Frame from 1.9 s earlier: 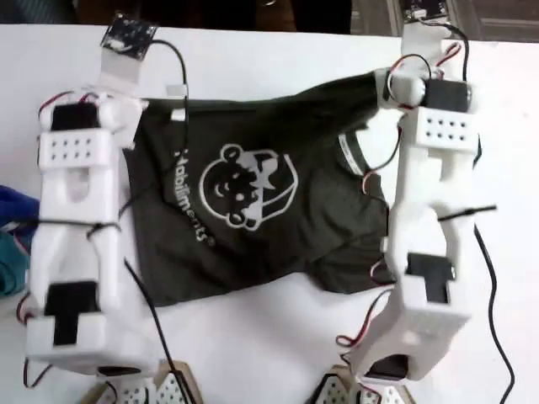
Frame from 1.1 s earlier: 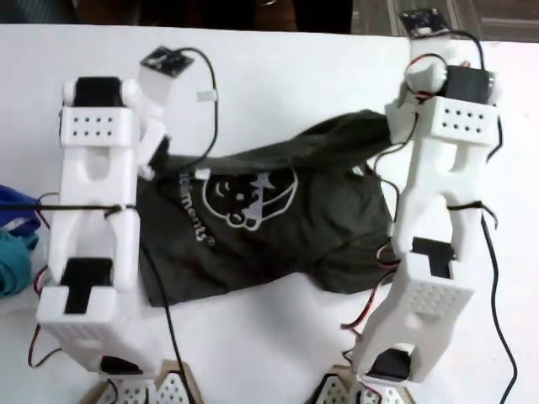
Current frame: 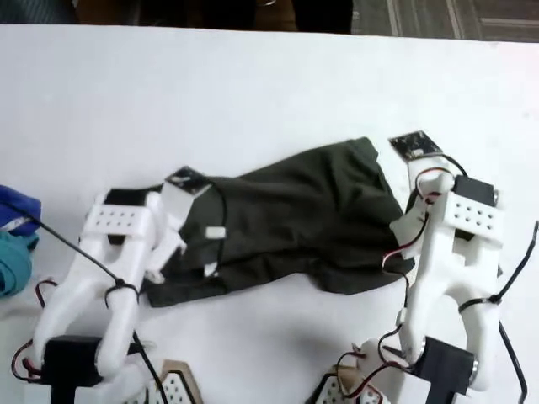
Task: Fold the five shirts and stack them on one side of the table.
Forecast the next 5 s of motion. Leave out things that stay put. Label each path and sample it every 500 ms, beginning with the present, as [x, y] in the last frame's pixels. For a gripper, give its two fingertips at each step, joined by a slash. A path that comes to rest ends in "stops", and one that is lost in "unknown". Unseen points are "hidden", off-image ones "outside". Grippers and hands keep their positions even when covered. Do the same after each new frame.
dark green T-shirt: [271, 229] [271, 231] [270, 232] [270, 232] [270, 232] [269, 231] [264, 221] [264, 210] [264, 200] [262, 201] [259, 202]
left gripper: [154, 275]/[147, 271] [152, 291]/[145, 287] [157, 299]/[148, 294] [177, 314]/[146, 294] [153, 247]/[127, 234] [169, 228]/[141, 217] [154, 200]/[147, 197] [159, 182]/[152, 179] [163, 165]/[155, 162] [173, 218]/[154, 209] [157, 227]/[146, 221]
right gripper: [409, 235]/[416, 232] [417, 231]/[424, 227] [405, 253]/[413, 250] [407, 259]/[430, 244] [411, 224]/[435, 213] [350, 199]/[376, 189] [355, 178]/[362, 175] [365, 164]/[372, 161] [377, 151]/[387, 148] [399, 173]/[415, 167] [345, 254]/[356, 247]

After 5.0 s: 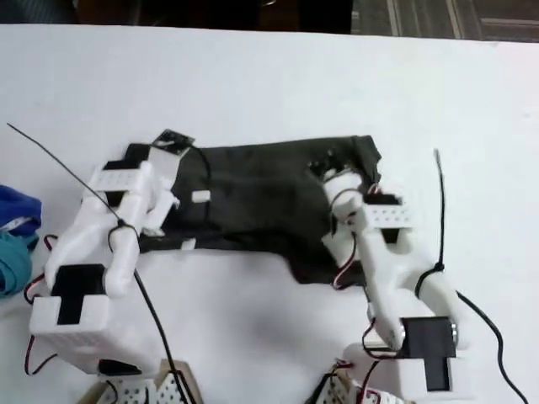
right gripper: [345, 254]/[356, 247] [341, 258]/[352, 251] [323, 271]/[333, 263] [329, 263]/[338, 256] [345, 253]/[354, 247] [343, 271]/[353, 264] [352, 270]/[363, 261] [359, 248]/[369, 240] [367, 227]/[378, 220] [360, 245]/[374, 234] [338, 288]/[358, 270]

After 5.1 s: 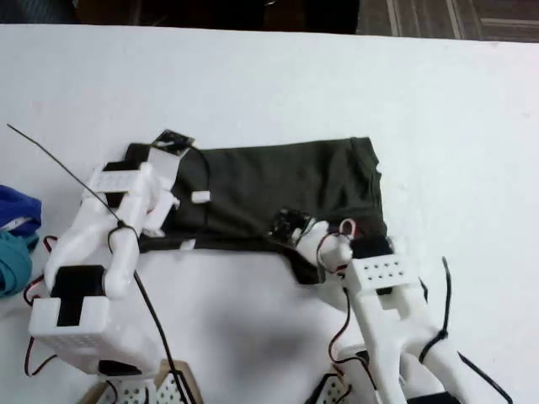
dark green T-shirt: [259, 203] [259, 203] [257, 201] [251, 196] [246, 190] [244, 189] stops
right gripper: [334, 296]/[355, 277] [329, 289]/[349, 270] [335, 266]/[341, 260] [346, 225]/[351, 219] [338, 188]/[344, 182] [327, 178]/[335, 171] [316, 168]/[326, 159] [302, 164]/[313, 154] [273, 182]/[284, 173] [271, 194]/[282, 185] [249, 194]/[260, 184]

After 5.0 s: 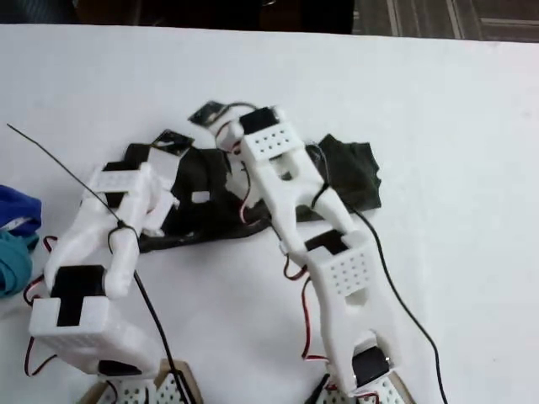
left gripper: [157, 227]/[146, 221] [157, 227]/[146, 221] [157, 227]/[146, 221] [149, 223]/[138, 218] [131, 211]/[118, 208] [114, 200]/[99, 199] [105, 192]/[87, 193] [112, 189]/[88, 193] [119, 186]/[88, 192] [132, 187]/[105, 190] [122, 189]/[112, 190]
right gripper: [249, 194]/[260, 184] [253, 199]/[263, 190] [250, 199]/[260, 190] [264, 199]/[275, 190] [313, 190]/[325, 182] [361, 180]/[374, 173] [392, 190]/[406, 185] [397, 230]/[409, 226] [402, 269]/[413, 268] [402, 277]/[413, 276] [401, 277]/[412, 276]

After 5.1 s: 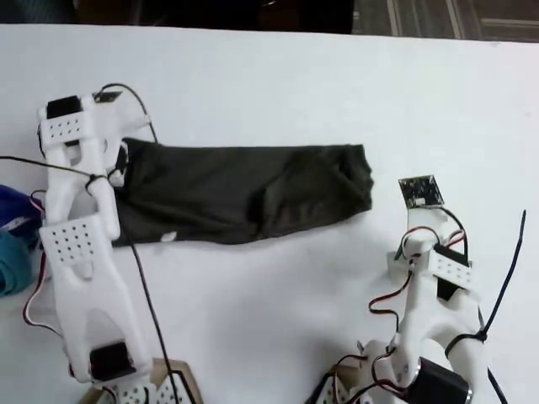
dark green T-shirt: [234, 191] [245, 190] [257, 189] [268, 188] [273, 189] [275, 190] [275, 192] [275, 193] [275, 192] [275, 196] [275, 199]
left gripper: [120, 189]/[113, 189] [172, 181]/[165, 179] [224, 172]/[217, 169] [276, 163]/[269, 159] [296, 167]/[280, 155] [278, 170]/[256, 157] [271, 196]/[252, 184] [285, 197]/[269, 184] [279, 189]/[268, 182] [292, 212]/[284, 206] [299, 194]/[287, 185]
right gripper: [401, 277]/[412, 276] [401, 277]/[412, 276] [401, 277]/[412, 276] [401, 277]/[412, 276] [401, 277]/[412, 276] [401, 277]/[412, 276] [401, 277]/[412, 276] [408, 276]/[419, 277] [429, 280]/[440, 284] [440, 283]/[450, 288] [440, 283]/[450, 288]

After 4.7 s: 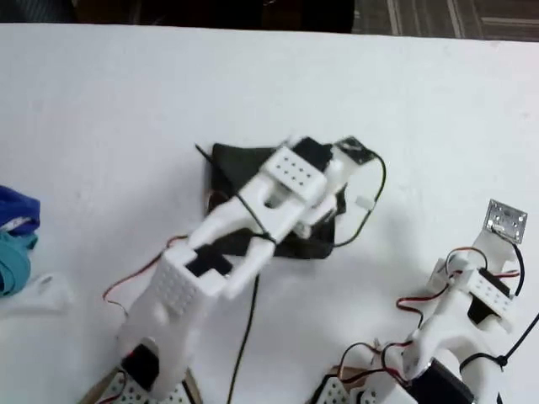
left gripper: [302, 226]/[296, 220] [297, 173]/[281, 162] [308, 170]/[299, 163] [314, 160]/[303, 152] [312, 178]/[300, 168] [334, 195]/[322, 184] [314, 166]/[301, 156] [258, 154]/[242, 145] [162, 174]/[139, 169] [143, 255]/[124, 254] [140, 274]/[120, 272]
right gripper: [440, 283]/[450, 288] [440, 283]/[450, 288] [440, 283]/[450, 288] [440, 283]/[450, 288] [440, 283]/[450, 288] [440, 283]/[450, 288] [440, 283]/[450, 288] [440, 283]/[450, 288] [433, 277]/[444, 281] [383, 236]/[397, 233] [328, 238]/[347, 228]

